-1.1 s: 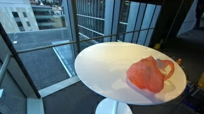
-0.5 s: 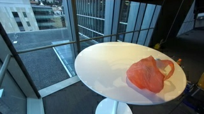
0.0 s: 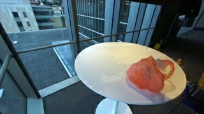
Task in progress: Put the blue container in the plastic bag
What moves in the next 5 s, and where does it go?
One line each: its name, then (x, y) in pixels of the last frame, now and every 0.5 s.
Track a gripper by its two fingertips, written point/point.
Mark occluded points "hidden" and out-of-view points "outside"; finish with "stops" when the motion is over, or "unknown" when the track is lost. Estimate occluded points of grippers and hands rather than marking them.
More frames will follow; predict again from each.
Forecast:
gripper: (190, 27)/(182, 27) (183, 32)/(171, 33) (179, 38)/(166, 39) (179, 39)/(166, 40) (179, 39)/(166, 40) (178, 42)/(165, 43) (174, 48)/(162, 49) (169, 54)/(157, 55) (167, 58)/(156, 59) (167, 61)/(156, 62) (163, 62)/(158, 63)

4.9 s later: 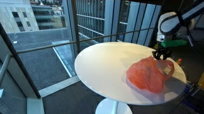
blue container: (160, 63) (159, 58) (160, 49) (164, 53) (168, 56) (166, 61) (157, 64) (145, 64) (138, 72) (138, 73) (138, 73)
red plastic bag: (149, 74) (149, 74) (149, 74) (149, 74) (149, 74) (149, 74) (148, 74) (147, 73) (145, 72) stops
gripper: (163, 62)/(158, 63) (162, 56)/(157, 57) (163, 47)/(158, 48) (167, 48)/(161, 49) (173, 52)/(168, 54) (169, 58)/(165, 61) (158, 61)/(155, 64) (147, 60)/(144, 62) (144, 58)/(138, 62) (148, 53)/(140, 57) (157, 44)/(148, 48)

